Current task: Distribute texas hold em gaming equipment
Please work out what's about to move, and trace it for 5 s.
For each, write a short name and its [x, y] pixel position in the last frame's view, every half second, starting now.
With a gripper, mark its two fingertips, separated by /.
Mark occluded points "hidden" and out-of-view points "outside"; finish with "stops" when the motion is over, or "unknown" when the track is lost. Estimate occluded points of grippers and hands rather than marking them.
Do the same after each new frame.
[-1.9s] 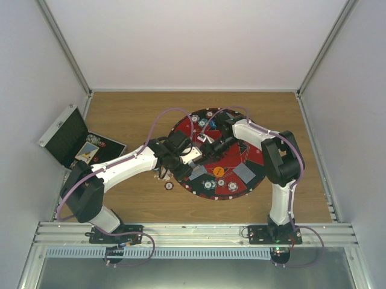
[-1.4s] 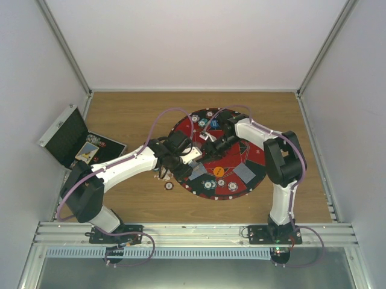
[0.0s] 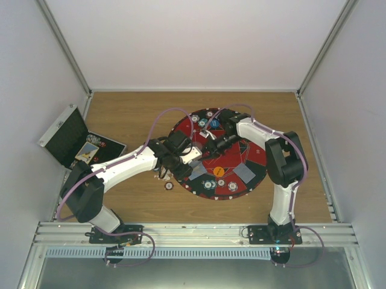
blue-backed playing card: [192, 163] [192, 163] [192, 163] [204, 158] [232, 157] [242, 160] [245, 165] [248, 169] stops
robot's right gripper: [198, 159]/[198, 159] [198, 158]/[199, 159] [197, 158]/[198, 159] [205, 157]/[205, 157] [244, 156]/[244, 156] [254, 165]/[254, 165] [254, 168]/[254, 168] [254, 170]/[255, 174] [258, 160]/[264, 175] [238, 128]/[253, 134] [198, 157]/[208, 159]

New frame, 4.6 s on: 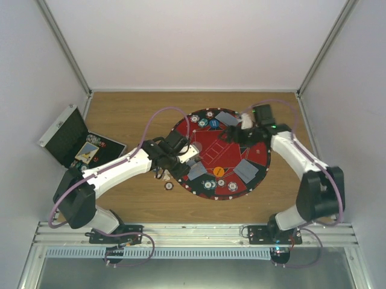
blue-backed playing card: [188, 162] [188, 162] [188, 162] [188, 162] [188, 162] [188, 162] [192, 160] [206, 154] [198, 173] stops
robot's right gripper: [218, 138]/[232, 141] [196, 157]/[205, 159] [191, 161]/[198, 163] [191, 161]/[197, 162] [192, 160]/[197, 161] [193, 159]/[194, 159] [196, 154]/[196, 154] [214, 151]/[214, 151] [204, 166]/[204, 166] stops

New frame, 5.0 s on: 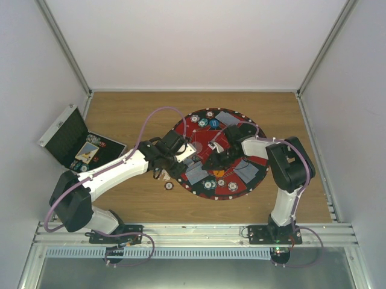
red number playing card: [186, 162] [186, 162] [187, 163] [187, 163] [187, 163] [187, 163] [188, 163] [190, 162] [201, 155] [226, 136] [244, 126]
robot's right gripper: [203, 169]/[205, 169] [207, 155]/[216, 156] [195, 154]/[201, 154] [190, 160]/[195, 161] [189, 163]/[193, 163] [190, 161]/[194, 161] [192, 160]/[194, 160] [194, 159]/[194, 159] [207, 151]/[207, 151] [230, 131]/[230, 131] [255, 120]/[255, 120]

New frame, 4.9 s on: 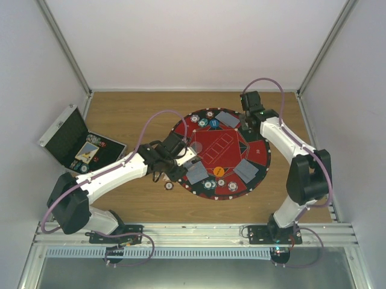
red number playing card: [244, 124] [251, 140] [243, 144] [233, 149] [221, 154] [216, 155] stops
robot's right gripper: [253, 118]/[253, 118] [249, 138]/[249, 138] [237, 140]/[237, 140] [226, 143]/[226, 143] [214, 149]/[214, 149] [210, 150]/[210, 150] [205, 147]/[211, 151] [207, 130]/[224, 134] [197, 159]/[208, 157] [190, 165]/[201, 163] [192, 164]/[201, 162]

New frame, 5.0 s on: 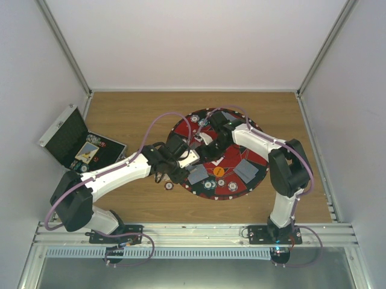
face playing card: [188, 167] [188, 167] [189, 166] [190, 166] [206, 162] [225, 158] [236, 155] [234, 154] [231, 153] [225, 152] [219, 152]
robot's right gripper: [193, 164]/[201, 162] [193, 164]/[197, 163] [194, 164]/[194, 164] [195, 162]/[197, 162] [198, 161]/[198, 161] [235, 149]/[235, 149] [241, 153]/[241, 153] [237, 151]/[237, 151] [228, 150]/[228, 150] [220, 147]/[220, 147] [214, 147]/[214, 147]

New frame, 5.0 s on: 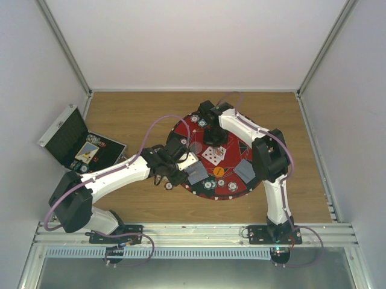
blue-backed playing card: [189, 169] [189, 169] [189, 169] [189, 169] [189, 169] [189, 169] [189, 169] [189, 169] [189, 169] [192, 166] [199, 161]
robot's right gripper: [213, 147]/[213, 147] [207, 146]/[211, 146] [201, 141]/[213, 142] [192, 162]/[203, 161] [189, 168]/[197, 167] [190, 169]/[197, 168] [189, 170]/[195, 169] [192, 169]/[198, 168] [194, 168]/[194, 168] [196, 167]/[196, 167] [196, 167]/[196, 167]

